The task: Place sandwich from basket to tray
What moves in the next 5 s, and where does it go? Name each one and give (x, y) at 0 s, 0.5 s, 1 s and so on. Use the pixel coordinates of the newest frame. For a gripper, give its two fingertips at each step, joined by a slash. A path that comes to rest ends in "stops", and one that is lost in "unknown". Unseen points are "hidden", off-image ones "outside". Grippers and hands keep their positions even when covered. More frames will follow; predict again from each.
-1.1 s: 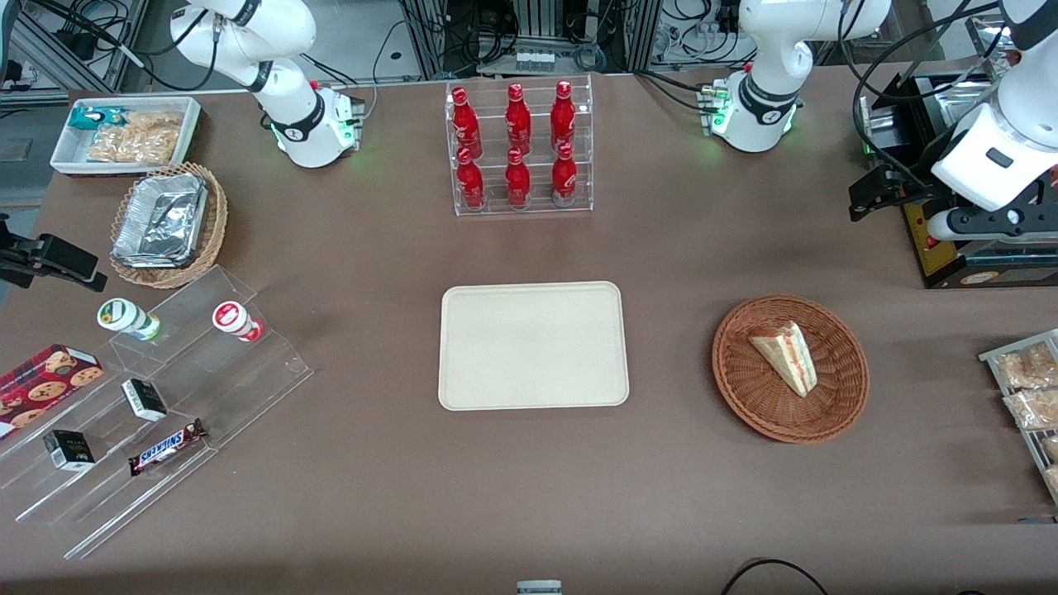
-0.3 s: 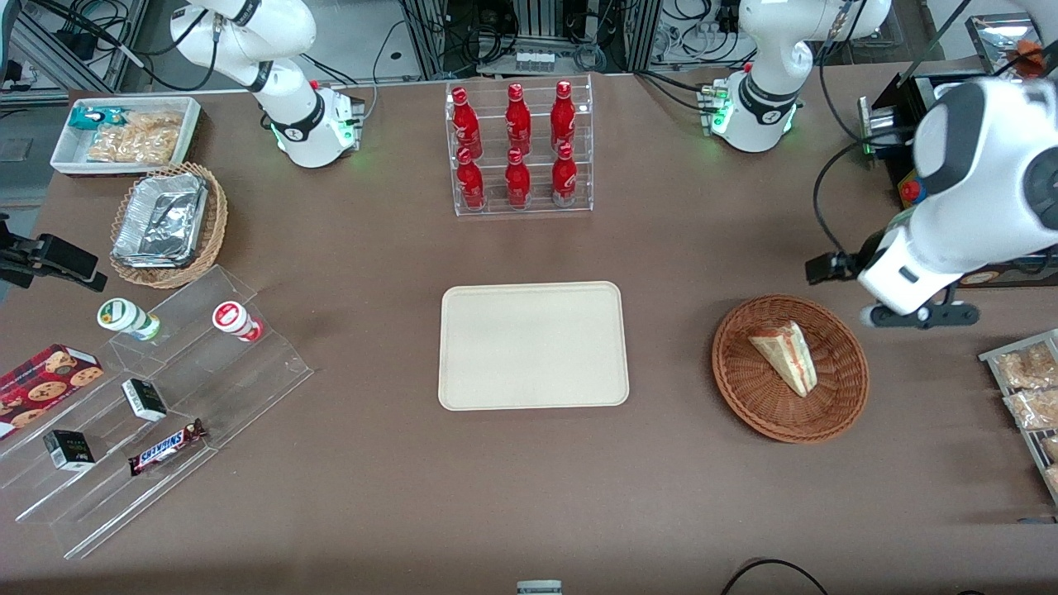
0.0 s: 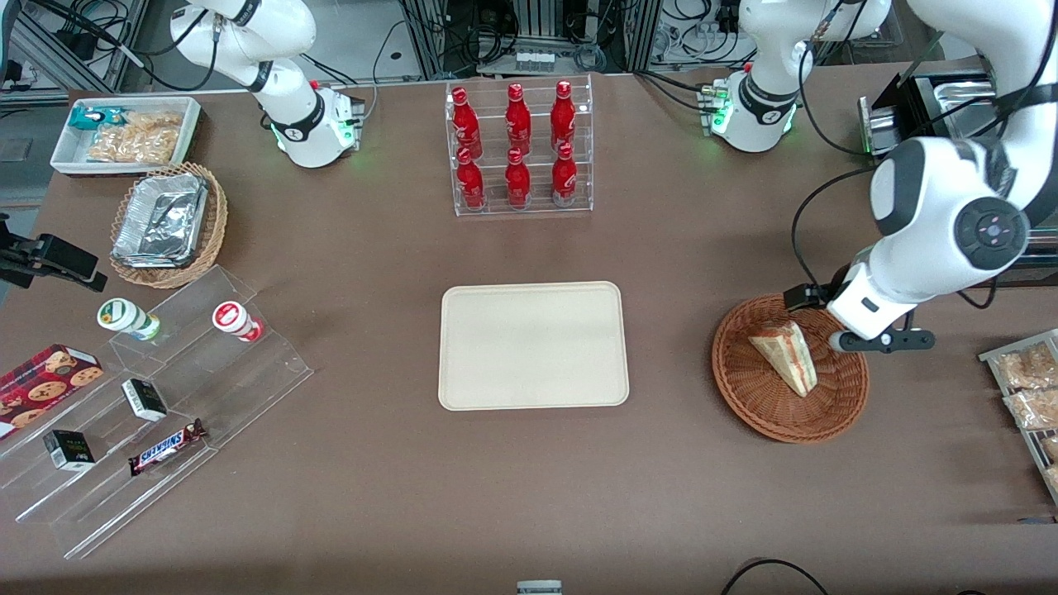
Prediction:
wrapped triangular sandwich: (787, 355) (787, 355) (787, 355) (788, 353) (790, 349) (724, 350) (609, 340) (562, 341) (541, 342) stops
gripper: (791, 309)/(843, 307) (785, 334)/(831, 322) (779, 350)/(812, 323) (773, 356)/(797, 328) (786, 338)/(795, 332) (727, 334)/(734, 332) (602, 318)/(609, 317) (539, 322)/(545, 321) (533, 326)/(550, 323) (515, 327)/(562, 321) (582, 311)/(633, 297)

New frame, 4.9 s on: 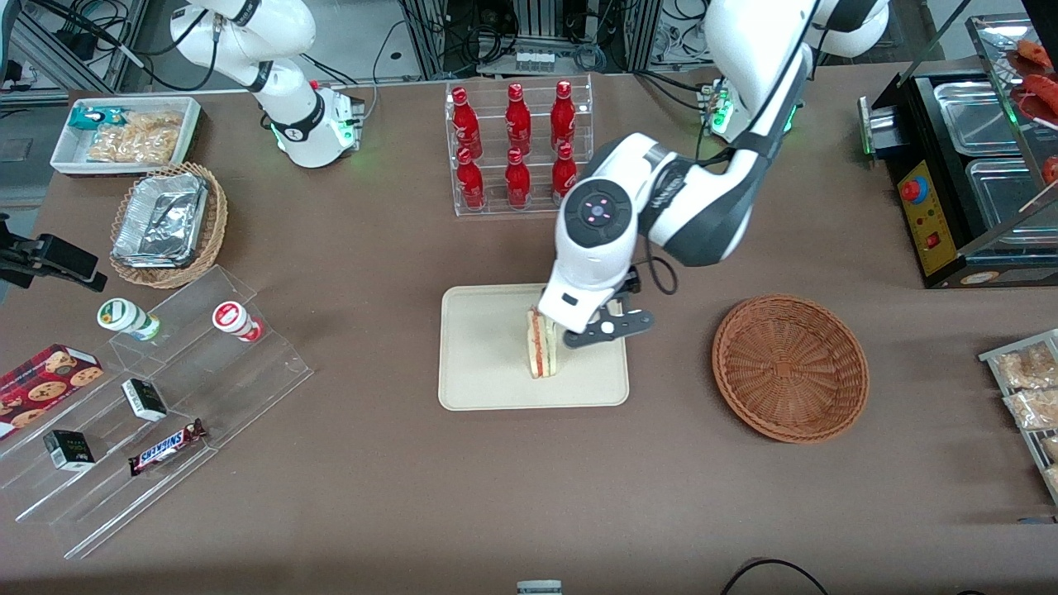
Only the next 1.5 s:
gripper: (567, 312)/(618, 298) (633, 309)/(686, 298) (721, 270)/(780, 265) (822, 209)/(888, 213)

